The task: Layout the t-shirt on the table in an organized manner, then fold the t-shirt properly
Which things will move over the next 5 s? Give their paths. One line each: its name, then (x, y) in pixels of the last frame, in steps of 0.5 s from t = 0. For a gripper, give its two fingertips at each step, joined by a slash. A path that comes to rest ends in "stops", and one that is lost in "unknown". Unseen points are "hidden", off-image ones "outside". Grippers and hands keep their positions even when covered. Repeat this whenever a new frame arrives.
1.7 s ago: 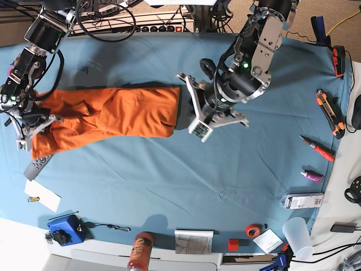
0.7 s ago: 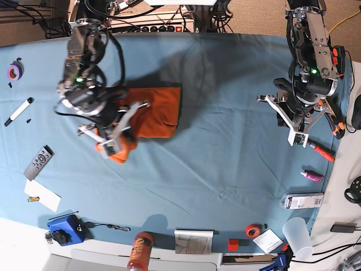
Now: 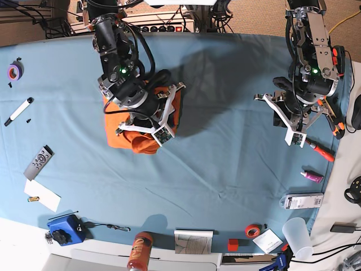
orange t-shirt: (142, 117) (140, 118) (138, 118) (138, 117) (139, 115) (139, 115) (138, 115) (137, 115) (135, 115) (135, 115) (132, 114)
robot's left gripper: (282, 128)/(276, 127) (281, 120)/(276, 119) (281, 119)/(275, 118) (280, 120)/(275, 119) (264, 121)/(258, 119) (206, 120)/(199, 113) (178, 132)/(159, 122) (174, 121)/(156, 118) (180, 128)/(162, 126) (179, 134)/(160, 131) (174, 126)/(156, 123)
robot's right gripper: (169, 120)/(162, 124) (163, 117)/(153, 124) (160, 125)/(149, 133) (156, 124)/(144, 132) (129, 152)/(128, 153) (123, 128)/(123, 128) (128, 121)/(128, 121) (125, 123)/(124, 123) (120, 125)/(119, 125) (74, 153)/(74, 153) (72, 127)/(72, 127)

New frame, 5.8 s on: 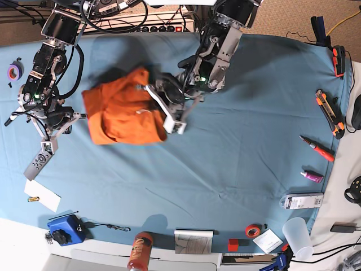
orange t-shirt: (125, 111) (132, 103) (173, 96) (190, 106) (175, 122) (165, 138) (168, 140) stops
robot's left gripper: (155, 110)/(152, 110) (154, 104)/(150, 103) (220, 100)/(218, 99) (226, 125)/(223, 123) (178, 155)/(176, 151) (168, 177)/(167, 174) (180, 193)/(177, 189) (229, 178)/(229, 178) (272, 149)/(272, 149) (280, 120)/(280, 120) (284, 84)/(284, 84)
robot's right gripper: (72, 125)/(72, 125) (64, 133)/(63, 133) (62, 134)/(62, 134) (63, 132)/(63, 132) (63, 132)/(63, 132) (64, 127)/(63, 127) (72, 130)/(71, 130) (120, 138)/(120, 138) (166, 139)/(166, 139) (160, 138)/(160, 138) (114, 88)/(114, 88)

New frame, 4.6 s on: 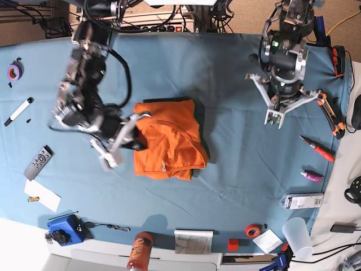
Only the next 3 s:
robot's left gripper: (283, 114)/(282, 114) (281, 70)/(281, 70) (304, 39)/(304, 39) outside outside (289, 0)/(289, 0) (265, 9)/(264, 9)
robot's right gripper: (148, 139)/(148, 139) (105, 73)/(105, 73) (100, 24)/(99, 24) outside outside outside (122, 3)/(122, 3)

